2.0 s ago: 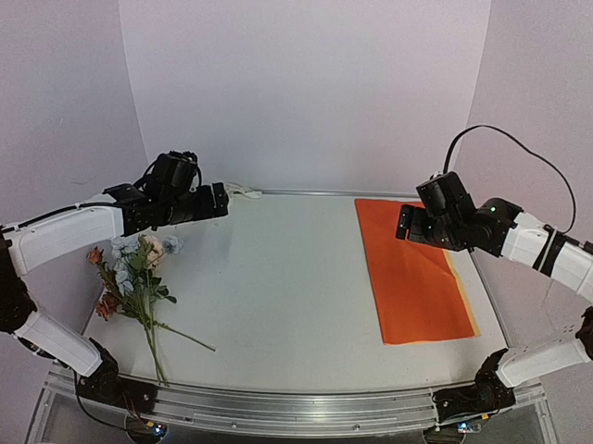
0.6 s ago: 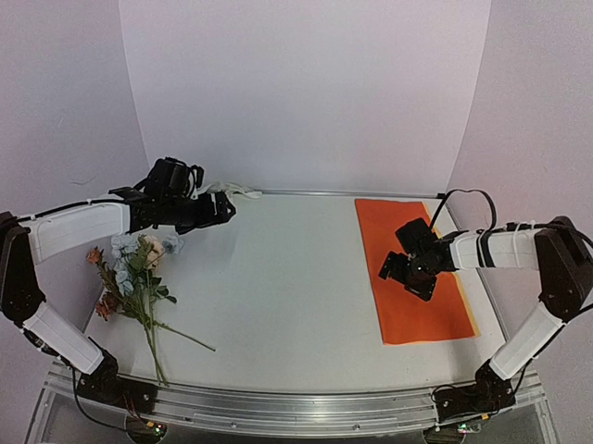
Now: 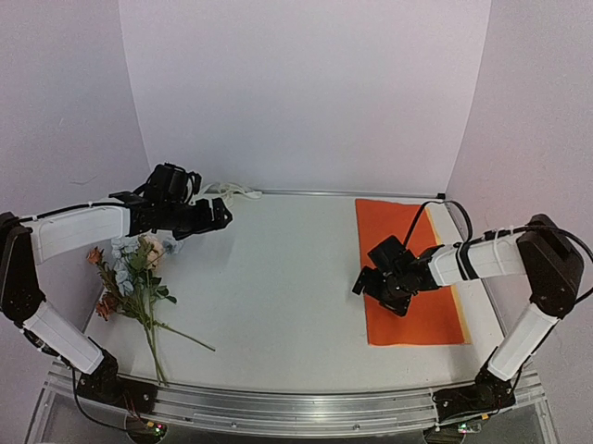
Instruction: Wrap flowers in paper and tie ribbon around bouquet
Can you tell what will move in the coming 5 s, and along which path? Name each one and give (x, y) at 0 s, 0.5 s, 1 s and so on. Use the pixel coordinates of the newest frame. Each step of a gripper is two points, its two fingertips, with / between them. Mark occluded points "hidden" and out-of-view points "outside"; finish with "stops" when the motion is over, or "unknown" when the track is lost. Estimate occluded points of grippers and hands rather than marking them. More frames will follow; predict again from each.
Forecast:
orange and yellow wrapping paper: (407, 275) (390, 284) (390, 283) (390, 282) (386, 279) (383, 277) (382, 277) (379, 276) (376, 274) (373, 272) (370, 271)
left gripper: (232, 219)/(227, 212) (240, 221)/(233, 213) (289, 241)/(284, 233) (335, 260)/(331, 252) (340, 267)/(336, 259) (344, 273)/(341, 266) (343, 274)/(341, 268) (339, 273)/(338, 267) (334, 272)/(334, 266) (330, 270)/(330, 265) (326, 269)/(327, 264)
right gripper: (355, 292)/(383, 307) (335, 290)/(364, 306) (377, 280)/(400, 301) (416, 270)/(434, 297) (414, 269)/(432, 295) (411, 268)/(429, 293) (405, 265)/(421, 292) (403, 265)/(419, 290) (402, 265)/(418, 287) (401, 265)/(418, 284) (400, 265)/(417, 282)

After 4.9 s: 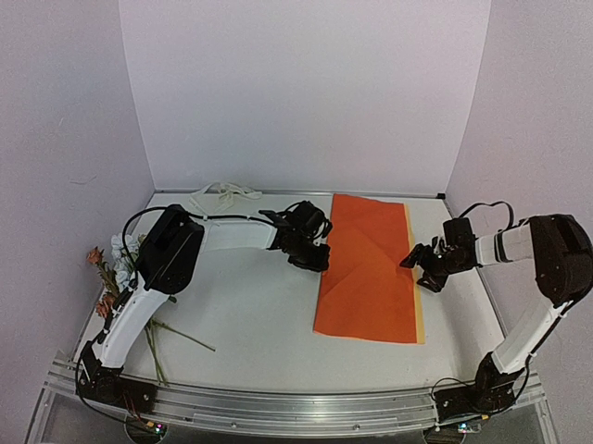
orange and yellow wrapping paper: (371, 271) (369, 271) (368, 271) (367, 270) (380, 271) (402, 285) (394, 287) (367, 292) (354, 292) (350, 287) (346, 283)
left gripper: (326, 269)/(327, 264) (325, 269)/(326, 263) (324, 268)/(325, 263) (324, 268)/(325, 262) (317, 270)/(319, 264) (277, 248)/(287, 242) (242, 242)/(255, 234) (229, 246)/(245, 235) (221, 252)/(242, 239) (245, 250)/(262, 241) (279, 244)/(289, 241)
right gripper: (400, 265)/(417, 282) (397, 266)/(414, 282) (394, 265)/(409, 280) (396, 259)/(405, 268) (408, 243)/(413, 247) (382, 231)/(386, 233) (324, 236)/(330, 236) (266, 239)/(289, 243) (291, 234)/(326, 239) (342, 253)/(375, 261) (387, 284)/(415, 297)

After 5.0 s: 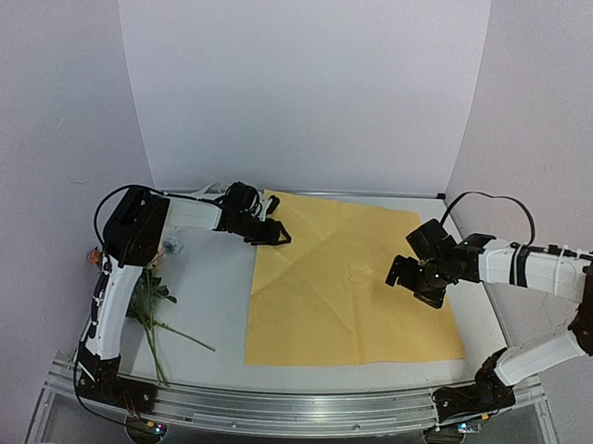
orange and yellow wrapping paper: (347, 283) (323, 282) (307, 282) (310, 282) (312, 282) (329, 287) (335, 276) (336, 272) (321, 265) (303, 273) (287, 283)
left gripper: (282, 243)/(291, 241) (248, 253)/(255, 248) (227, 261)/(231, 255) (229, 264)/(232, 259) (231, 266)/(233, 264) (270, 303)/(272, 300) (291, 324)/(308, 315) (221, 230)/(229, 220) (227, 249)/(237, 244) (252, 293)/(262, 290) (212, 280)/(226, 274)
right gripper: (387, 283)/(415, 296) (387, 300)/(413, 317) (387, 311)/(410, 328) (390, 309)/(403, 320) (393, 307)/(397, 313) (397, 268)/(400, 272) (396, 236)/(399, 239) (393, 223)/(396, 227) (385, 211)/(390, 215) (375, 205)/(384, 209) (385, 217)/(408, 224)

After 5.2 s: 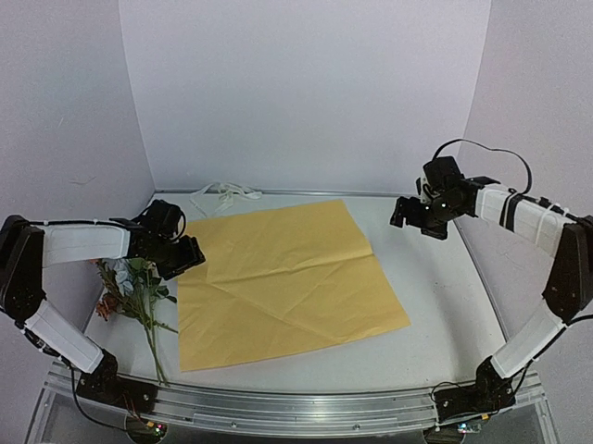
orange and yellow wrapping paper: (282, 286) (282, 286) (282, 286) (286, 286) (293, 285) (294, 285) (294, 285) (295, 285) (304, 286) (314, 287) (316, 285)
left gripper: (188, 268)/(205, 260) (184, 288)/(201, 279) (181, 288)/(199, 279) (194, 293)/(208, 286) (215, 305)/(223, 301) (204, 307)/(218, 299) (191, 308)/(211, 297) (202, 308)/(211, 301) (221, 316)/(226, 311) (240, 325)/(243, 322) (240, 322)/(243, 318)
right gripper: (392, 224)/(422, 232) (390, 238)/(420, 250) (388, 244)/(418, 257) (390, 246)/(420, 260) (394, 249)/(423, 263) (393, 265)/(423, 280) (393, 283)/(422, 299) (393, 282)/(422, 299) (392, 285)/(421, 300) (393, 289)/(420, 302) (408, 292)/(431, 307)

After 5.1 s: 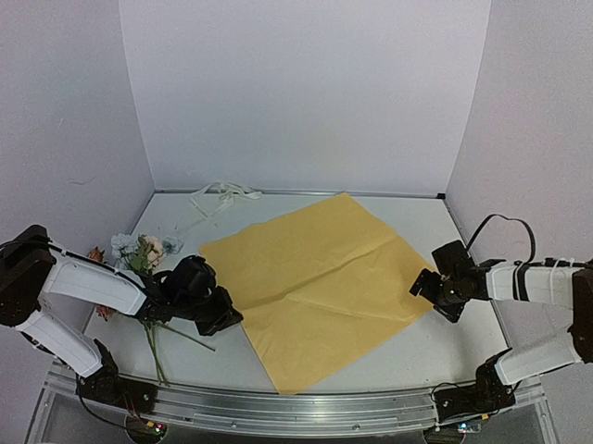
bunch of artificial flowers: (136, 284) (136, 284) (136, 284) (136, 284) (136, 284) (136, 284) (136, 284) (136, 284) (136, 284) (136, 284) (136, 268)
left gripper: (240, 321)/(243, 317) (236, 315)/(239, 312) (239, 313)/(241, 310) (248, 327)/(251, 324) (252, 330)/(258, 323) (222, 315)/(237, 297) (153, 288)/(169, 269) (130, 301)/(153, 275) (116, 327)/(147, 290) (131, 333)/(161, 300) (139, 313)/(161, 290)
right gripper: (410, 292)/(434, 308) (415, 278)/(434, 298) (404, 261)/(423, 286) (404, 255)/(426, 270) (402, 251)/(425, 261) (356, 261)/(373, 265) (286, 283)/(293, 288) (277, 300)/(282, 303) (271, 285)/(288, 287) (273, 287)/(294, 288) (275, 287)/(297, 289)

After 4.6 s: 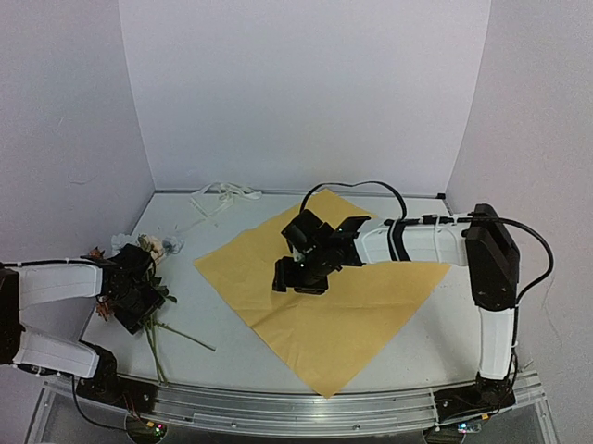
orange and yellow wrapping paper: (324, 284) (324, 284) (324, 284) (324, 284) (324, 284) (323, 286) (321, 287) (321, 291) (321, 295) stops
bunch of artificial flowers: (136, 284) (136, 262) (135, 239) (173, 207) (222, 174) (225, 175) (233, 178) (263, 188) (293, 199) (320, 211) (319, 227)
left gripper: (134, 333)/(164, 302) (140, 306)/(160, 286) (147, 279)/(157, 271) (178, 247)/(186, 242) (217, 215)/(224, 212) (219, 215)/(226, 211) (227, 217)/(234, 213) (256, 227)/(264, 224) (286, 237)/(294, 234) (314, 248)/(322, 246) (312, 258)/(321, 256)
right gripper: (274, 290)/(296, 291) (275, 286)/(298, 288) (276, 283)/(300, 285) (283, 282)/(299, 284) (293, 282)/(298, 285) (290, 298)/(295, 302) (294, 310)/(299, 314) (328, 313)/(337, 318) (361, 317)/(374, 322) (392, 320)/(408, 326) (382, 310)/(399, 317)

